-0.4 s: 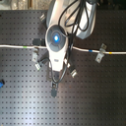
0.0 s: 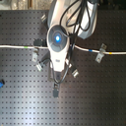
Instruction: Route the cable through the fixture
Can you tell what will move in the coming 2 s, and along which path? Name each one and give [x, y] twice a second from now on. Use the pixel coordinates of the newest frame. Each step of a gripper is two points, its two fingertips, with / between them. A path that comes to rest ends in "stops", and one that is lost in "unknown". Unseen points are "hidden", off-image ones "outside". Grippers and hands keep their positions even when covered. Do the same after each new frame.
white cable: [64, 46] [64, 46] [64, 49] [64, 48] [64, 47]
robot's right gripper: [61, 50]/[61, 49] [62, 51]/[62, 50] [62, 53]/[62, 52] stops

